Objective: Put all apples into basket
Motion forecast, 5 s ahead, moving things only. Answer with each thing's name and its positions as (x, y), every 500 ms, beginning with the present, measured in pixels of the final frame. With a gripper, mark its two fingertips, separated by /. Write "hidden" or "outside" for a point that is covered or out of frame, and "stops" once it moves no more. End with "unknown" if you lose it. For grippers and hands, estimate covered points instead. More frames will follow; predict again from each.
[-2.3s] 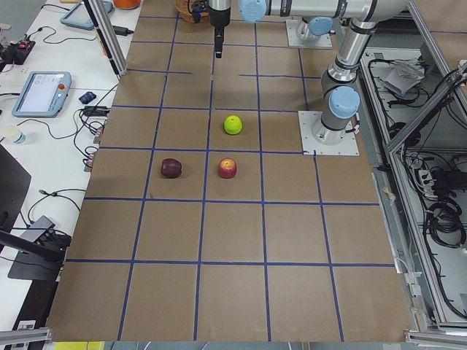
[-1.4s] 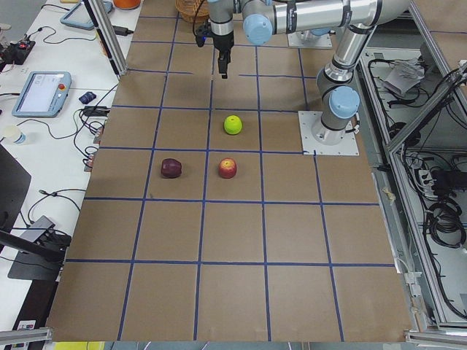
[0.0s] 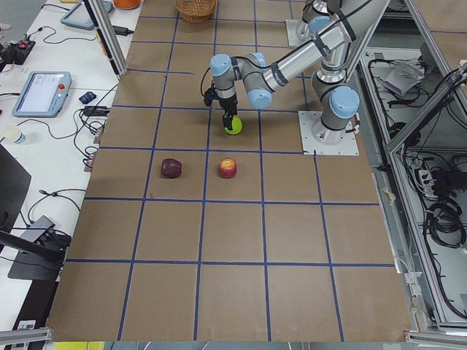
green apple: (233, 125) (230, 124) (223, 117) (212, 78) (213, 75) (213, 72) stops
robot's left gripper: (231, 131)/(236, 117) (231, 133)/(235, 120) (220, 120)/(220, 107) (214, 85)/(210, 74) (216, 75)/(213, 64) (214, 75)/(211, 62) (212, 93)/(210, 80) (215, 126)/(218, 112) (224, 163)/(229, 147) (231, 175)/(236, 159) (228, 178)/(233, 163)
robot's right gripper: outside outside outside outside outside outside (218, 13)/(220, 3) (213, 39)/(215, 28) (210, 60)/(213, 50) (211, 69)/(215, 59) (211, 75)/(215, 65)

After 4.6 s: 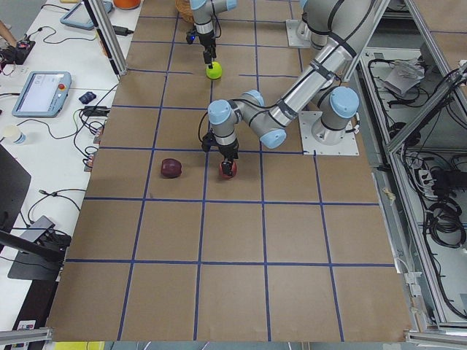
green apple: (214, 71) (214, 71) (212, 68) (200, 37) hidden hidden hidden hidden hidden hidden hidden
red-yellow apple: (228, 168) (225, 167) (222, 162) (211, 122) (207, 85) (208, 72) (212, 71) stops
robot's left gripper: (231, 176)/(236, 160) (227, 178)/(232, 163) (220, 168)/(224, 155) (212, 128)/(212, 115) (210, 90)/(207, 79) (213, 78)/(211, 67) (217, 76)/(216, 64) (205, 72)/(203, 58) (189, 97)/(189, 82) (175, 138)/(181, 121) (169, 169)/(178, 153)
robot's right gripper: (212, 70)/(215, 60) (211, 76)/(215, 66) (211, 76)/(214, 68) (196, 45)/(201, 38) (191, 4)/outside outside outside outside outside outside (197, 6)/outside

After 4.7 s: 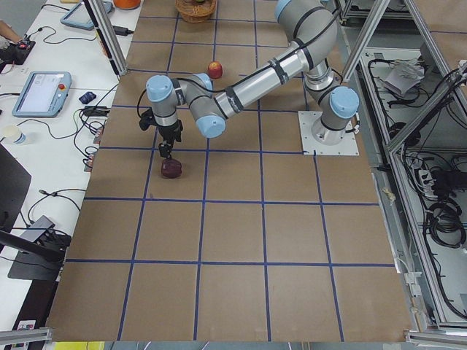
dark red apple: (171, 168) (171, 169) (172, 168) (181, 148) (190, 128) (200, 107) (209, 86) (211, 78) (212, 73) stops
robot's left gripper: (171, 157)/(179, 141) (168, 174)/(176, 158) (164, 178)/(173, 162) (172, 163)/(178, 149) (191, 130)/(194, 116) (201, 103)/(204, 90) (208, 93)/(209, 81) (208, 80)/(208, 69) (211, 78)/(211, 67) (212, 73)/(212, 60) (211, 68)/(212, 54)
robot's right gripper: outside (198, 20)/(201, 10) (204, 47)/(207, 36) (209, 66)/(212, 55) (213, 73)/(216, 62) (213, 77)/(216, 68) (206, 65)/(210, 57) (195, 27)/(201, 20) (192, 2)/outside outside (194, 4)/outside

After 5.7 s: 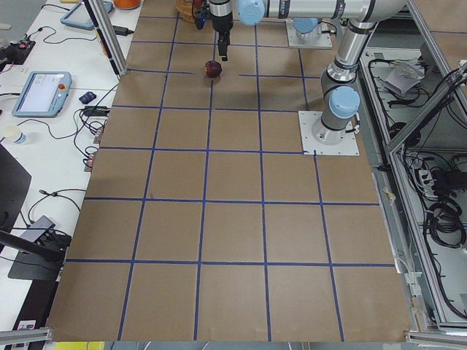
robot's right gripper: (203, 2)/outside outside (202, 24)/(204, 15) (211, 54)/(211, 44) (214, 72)/(211, 61) (213, 71)/(210, 59) (215, 74)/(212, 62) (212, 75)/(210, 65) (202, 60)/(202, 51) (190, 24)/(191, 16) (192, 2)/outside

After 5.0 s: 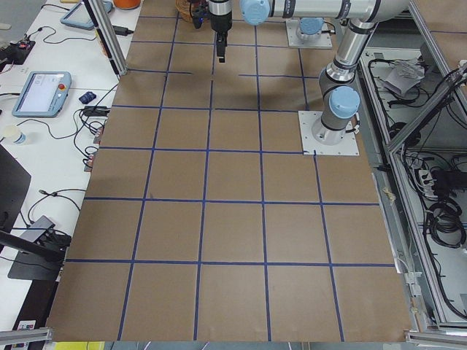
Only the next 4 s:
robot's right gripper: (192, 2)/outside (196, 5)/outside (196, 9)/(196, 1) (196, 3)/outside outside outside outside stops

